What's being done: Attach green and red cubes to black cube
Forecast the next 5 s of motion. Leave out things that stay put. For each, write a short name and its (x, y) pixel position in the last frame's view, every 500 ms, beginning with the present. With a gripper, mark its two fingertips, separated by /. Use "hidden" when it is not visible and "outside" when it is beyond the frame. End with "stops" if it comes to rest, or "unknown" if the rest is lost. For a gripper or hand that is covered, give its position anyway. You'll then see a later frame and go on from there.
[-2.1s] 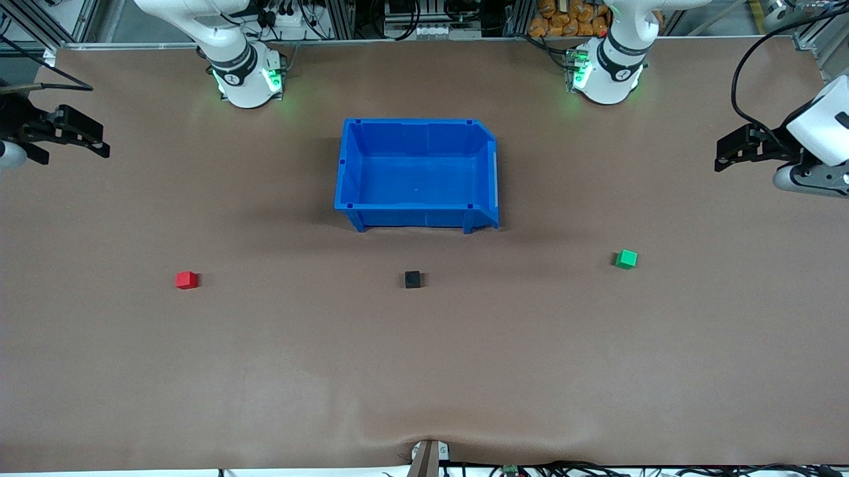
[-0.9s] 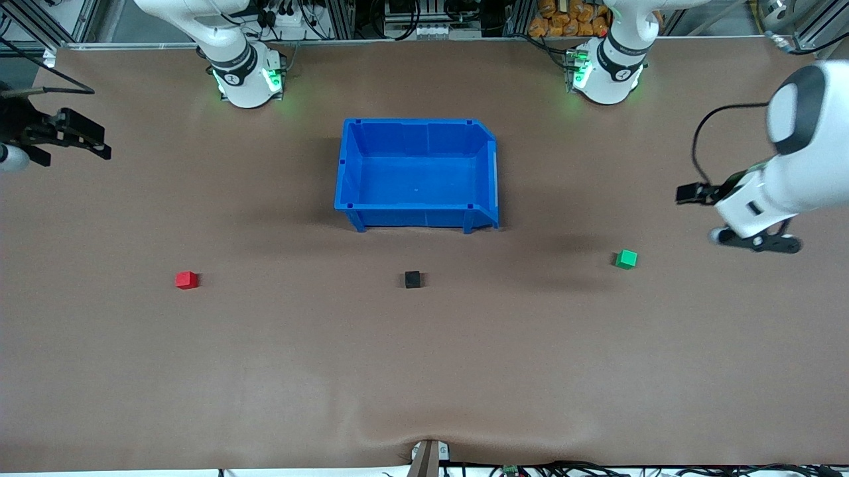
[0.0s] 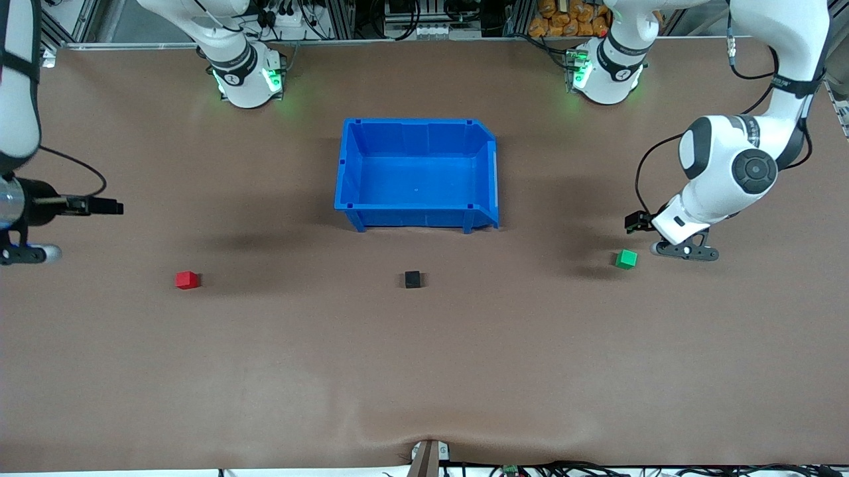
red cube: (187, 280) (187, 280) (187, 280) (188, 280) (198, 279) (223, 270) (276, 270) (344, 278) (376, 281) (390, 280) (392, 281)
green cube: (626, 260) (626, 260) (626, 260) (626, 260) (626, 260) hidden hidden (644, 287) (624, 302) (603, 312) (553, 305)
robot's left gripper: (632, 234)/(668, 239) (620, 251)/(655, 260) (613, 262)/(647, 272) (610, 265)/(644, 276) (615, 267)/(637, 274) (621, 270)/(636, 273) (630, 280)/(644, 276) (649, 301)/(659, 290) (631, 315)/(632, 299) (607, 322)/(604, 305) (535, 309)/(532, 293)
robot's right gripper: (78, 207)/(122, 208) (123, 245)/(161, 245) (160, 271)/(193, 271) (170, 283)/(198, 282) (194, 277)/(207, 279) (221, 262)/(232, 270) (282, 261)/(290, 275) (351, 269)/(354, 284) (380, 276)/(382, 291) (394, 272)/(395, 286) (402, 271)/(402, 289)

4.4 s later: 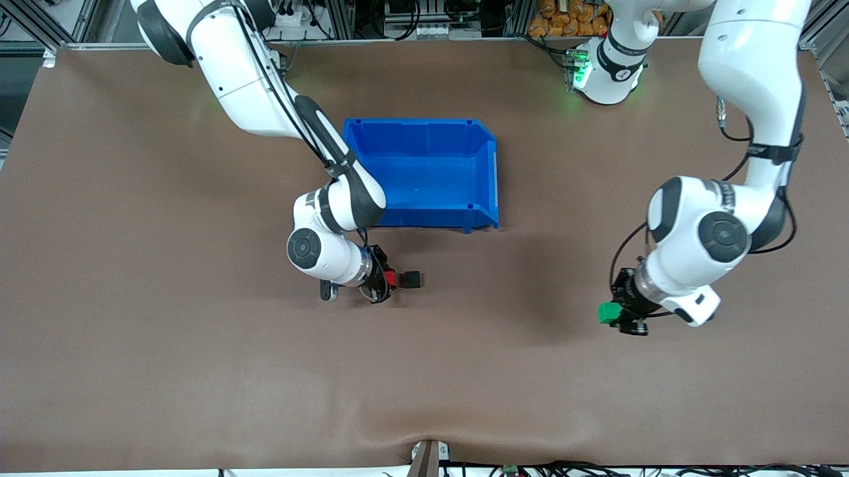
green cube: (610, 313) (560, 306) (510, 300) (465, 293) (453, 284) (443, 277) (436, 271) (431, 271) (429, 274) stops
robot's left gripper: (617, 322)/(614, 305) (538, 309)/(535, 294) (511, 303)/(508, 288) (471, 298)/(469, 283) (457, 286)/(454, 272) (449, 277)/(445, 263) (444, 273)/(441, 259) (438, 277)/(435, 263) (436, 280)/(433, 266) (434, 281)/(430, 260) (436, 288)/(429, 256)
robot's right gripper: (392, 272)/(393, 287) (402, 273)/(403, 288) (389, 273)/(388, 308) (330, 274)/(333, 313) (221, 269)/(240, 307) (104, 232)/(137, 254) (30, 157)/(84, 156) (50, 161)/(103, 161) (21, 138)/(80, 138) (34, 141)/(90, 138) (35, 141)/(91, 139)

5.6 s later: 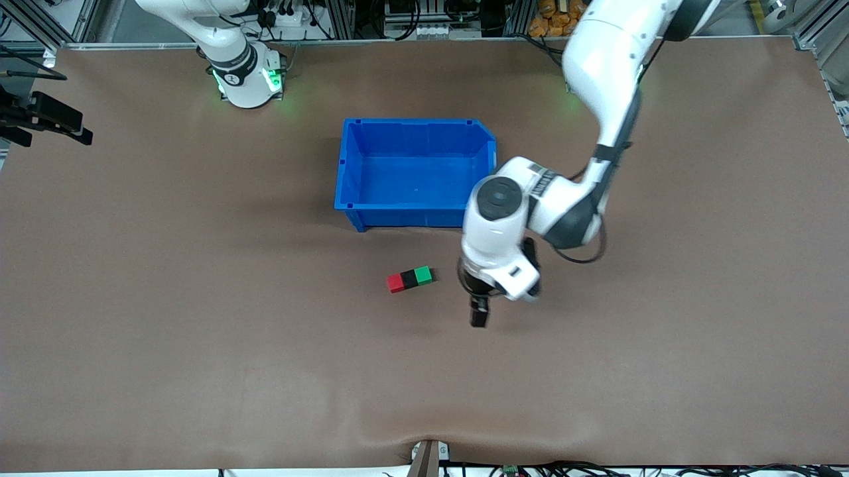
robot's left gripper: (477, 318)/(476, 281) (554, 355)/(565, 316) (604, 359)/(634, 334) (626, 337)/(666, 332) (638, 284)/(682, 283) (687, 244)/(738, 247) (714, 190)/(771, 197) (718, 170)/(776, 175) (706, 169)/(763, 174) stops

